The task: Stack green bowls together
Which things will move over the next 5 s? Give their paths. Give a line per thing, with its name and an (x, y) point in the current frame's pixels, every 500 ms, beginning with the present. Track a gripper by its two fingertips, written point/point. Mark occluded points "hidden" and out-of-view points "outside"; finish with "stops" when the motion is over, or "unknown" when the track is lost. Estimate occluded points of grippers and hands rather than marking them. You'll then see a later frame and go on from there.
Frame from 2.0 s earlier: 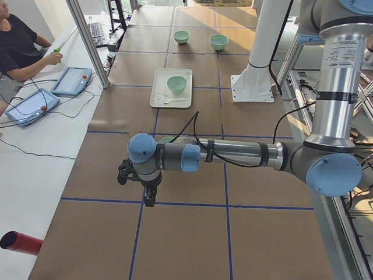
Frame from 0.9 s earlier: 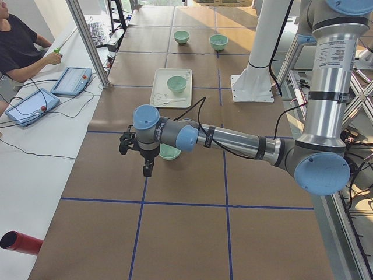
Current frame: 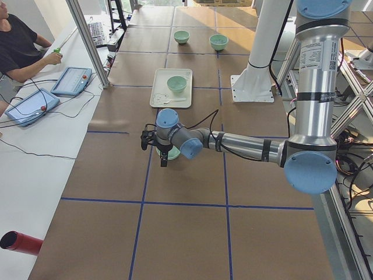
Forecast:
green bowl: (168, 148) (168, 148) (169, 144) (169, 140) (169, 135) (165, 120) (161, 108) (159, 101) (156, 93) (162, 86) (168, 82)
robot's left gripper: (163, 165)/(164, 149) (169, 166)/(168, 151) (170, 167)/(170, 155) (170, 161)/(170, 159) (173, 152)/(173, 151) (169, 130)/(168, 129) (161, 113)/(161, 112) (160, 107)/(159, 106) (159, 102)/(159, 101) (169, 93)/(168, 93) (179, 87)/(179, 86)
robot's right gripper: (183, 4)/(183, 1) (183, 4)/(182, 1) (182, 4)/(182, 1) (182, 5)/(182, 2) (181, 8)/(181, 5) (177, 17)/(178, 14) (178, 28)/(179, 25) (181, 35)/(181, 31) (182, 37)/(182, 35) (182, 37)/(182, 36) (179, 34)/(179, 34)

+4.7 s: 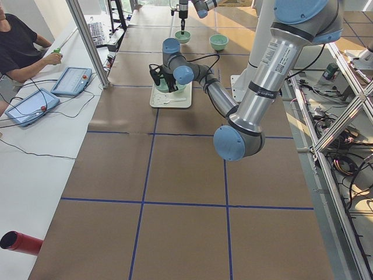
green bowl: (165, 83) (170, 82) (175, 80) (177, 79) (176, 79) (176, 80) (176, 83) (177, 83) (177, 83) (177, 83) hidden
green bowl: (182, 37) (179, 35) (176, 33) (175, 32) (175, 32) (175, 32) (175, 32) (172, 36) (168, 43) (165, 49) (169, 57)
robot's left gripper: (174, 90)/(174, 90) (180, 86)/(180, 85) (183, 86)/(182, 85) (183, 86)/(183, 85) (182, 86)/(182, 85) (180, 85)/(180, 85) (180, 87)/(179, 84) (179, 88)/(174, 78) (173, 91)/(168, 80) (164, 100)/(161, 88) (155, 112)/(155, 100)
robot's right gripper: (181, 36)/(181, 36) (178, 33)/(178, 33) (176, 32)/(176, 32) (175, 32)/(175, 32) (175, 32)/(175, 32) (175, 32)/(175, 32) (175, 32)/(175, 32) (172, 32)/(172, 32) (168, 39)/(168, 39) (166, 48)/(166, 48) (171, 62)/(171, 61)

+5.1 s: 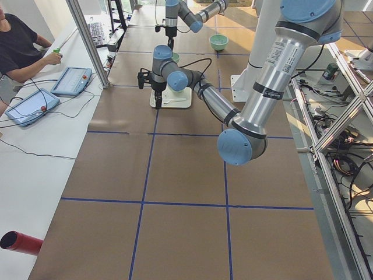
green bowl: (170, 59) (176, 72) (176, 77) stops
robot's left gripper: (153, 115)/(154, 102) (143, 131)/(146, 117) (136, 142)/(140, 127) (134, 147)/(139, 131) (134, 157)/(141, 141) (141, 175)/(148, 158) (146, 198)/(153, 178) (153, 208)/(158, 187) stops
robot's right gripper: (173, 64)/(173, 64) (177, 71)/(177, 71) (177, 72)/(177, 72) (175, 72)/(176, 69) (170, 55)/(171, 50) (171, 34)/(171, 30) (177, 19)/(175, 15) (180, 13)/(178, 9) (182, 10)/(180, 6) (182, 8)/(182, 4) (182, 6)/(182, 2)

